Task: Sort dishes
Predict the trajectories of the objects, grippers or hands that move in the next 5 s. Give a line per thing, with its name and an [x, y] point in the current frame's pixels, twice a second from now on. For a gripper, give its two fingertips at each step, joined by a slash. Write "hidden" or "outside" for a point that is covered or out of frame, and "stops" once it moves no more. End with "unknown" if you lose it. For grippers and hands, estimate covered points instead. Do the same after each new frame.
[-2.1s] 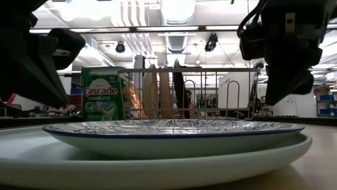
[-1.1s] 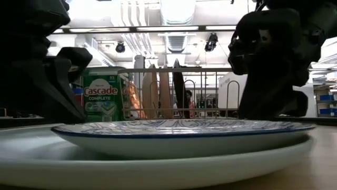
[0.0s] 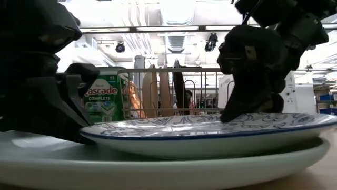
blue floral patterned plate: [211, 134] [207, 124] [188, 130] [186, 134] [184, 137] [176, 128] [179, 107] [197, 52] [208, 21] [213, 11] [210, 29]
large pale green plate: [154, 158] [156, 159] [160, 159] [163, 160] [166, 161] [168, 161] [168, 159] [168, 157] stops
robot's left gripper: [96, 147]/[96, 147] [94, 149]/[94, 149] [105, 140]/[105, 140] [111, 137]/[111, 137] [114, 136]/[114, 136] [111, 131]/[111, 131] [107, 106]/[107, 106] [104, 96]/[104, 96] [105, 86]/[105, 86] [99, 49]/[99, 49] [104, 39]/[104, 39]
robot's right gripper: [225, 121]/[225, 122] [217, 88]/[217, 88] [205, 98]/[205, 100] [201, 106]/[204, 116] [195, 114]/[196, 124] [188, 95]/[188, 96] [191, 67]/[191, 67] [202, 33]/[202, 33] outside outside [209, 9]/[209, 9]

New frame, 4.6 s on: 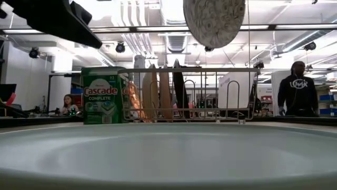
blue floral patterned plate: [214, 9] [209, 33] [204, 57] [203, 66] [204, 70] [204, 72] [204, 72] [204, 71] [204, 71] [205, 68] [202, 64]
robot's left gripper: [99, 46]/[99, 46] [102, 42]/[102, 42] [94, 56]/[94, 56] [90, 63]/[90, 63] [87, 67]/[87, 67] stops
robot's right gripper: outside [207, 17]/[207, 17] [201, 43]/[201, 43] [199, 50]/[199, 50] [201, 54]/[201, 54] [201, 54]/[201, 54] [201, 54]/[201, 54] [201, 54]/[201, 54] [199, 54]/[199, 54] [196, 50]/[196, 50] [195, 47]/[195, 47]

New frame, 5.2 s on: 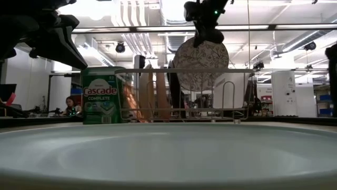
blue floral patterned plate: [200, 63] [193, 61] [186, 59] [186, 68] [187, 79] [188, 91] [187, 93] [186, 95] stops
robot's left gripper: [86, 67]/[86, 67] [86, 67]/[86, 67] [86, 67]/[86, 67] [86, 68]/[86, 68] [86, 68]/[86, 68] [86, 68]/[86, 68] [86, 68]/[86, 68] [86, 68]/[86, 68] [86, 68]/[86, 68] [89, 62]/[89, 62] [78, 34]/[78, 34]
robot's right gripper: [194, 45]/[194, 45] [198, 43]/[198, 43] [191, 39]/[191, 39] [185, 54]/[185, 54] [182, 70]/[182, 70] [184, 73]/[185, 72] [188, 75]/[190, 74] [192, 71]/[194, 69] [201, 63]/[204, 61] [212, 53]/[213, 53] [238, 45]/[238, 45]

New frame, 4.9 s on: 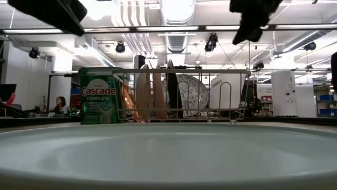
large pale green plate: [168, 156] [168, 156] [172, 154] [180, 148] [189, 142] [199, 97] [204, 16] [210, 0] [203, 13] [193, 29] [183, 45]
robot's left gripper: [82, 33]/[82, 33] [57, 63]/[57, 63] [53, 111]/[53, 111] [54, 133]/[54, 133] [81, 141]/[81, 141] [81, 76]/[81, 76] [81, 32]/[81, 32] [92, 31]/[92, 31] stops
robot's right gripper: [232, 44]/[232, 44] [270, 60]/[268, 64] [269, 95]/[267, 108] [254, 123]/[254, 140] [228, 107]/[227, 124] [229, 73]/[229, 74] [230, 11]/[230, 11] outside [223, 5]/[223, 5] [213, 16]/[213, 16] [205, 35]/[205, 35]

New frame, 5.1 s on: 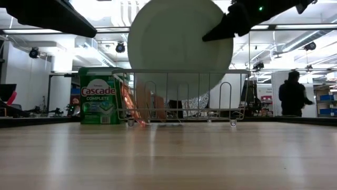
large pale green plate: [181, 48] [181, 56] [181, 63] [178, 66] [174, 66] [169, 65] [175, 64] [177, 64] [177, 64] [174, 65] [169, 65]
robot's left gripper: [94, 33]/[94, 33] [93, 34]/[93, 34] [93, 35]/[93, 35] [93, 36]/[93, 36] [93, 36]/[93, 36] [91, 38]/[91, 38] [91, 38]/[91, 38] [91, 39]/[91, 39] [109, 54]/[109, 54] [117, 19]/[117, 19] [119, 15]/[119, 15]
robot's right gripper: [204, 38]/[204, 38] [201, 44]/[202, 43] [194, 24]/[196, 25] [186, 22]/[188, 23] [152, 20]/[153, 20] [158, 9]/[161, 10] outside/[183, 1] [232, 38]/[235, 39] [241, 60]/[241, 60] [222, 31]/[221, 33] [209, 46]/[208, 47]

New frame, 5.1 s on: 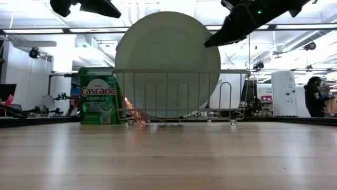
large pale green plate: [168, 65] [170, 65] [173, 65] stops
robot's left gripper: [119, 16]/[119, 16] [120, 20]/[120, 20] [118, 23]/[118, 23] [117, 20]/[117, 20] [110, 20]/[110, 20] [99, 31]/[99, 31] [97, 56]/[97, 56] [93, 59]/[93, 59] [68, 59]/[68, 59] [68, 74]/[68, 74] [68, 75]/[68, 75]
robot's right gripper: [206, 46]/[206, 47] [210, 48]/[211, 50] [217, 38]/[217, 43] [235, 30]/[233, 36] [241, 27]/[239, 29] [259, 11]/[259, 11] [273, 30]/[273, 30] [271, 43]/[271, 43] stops

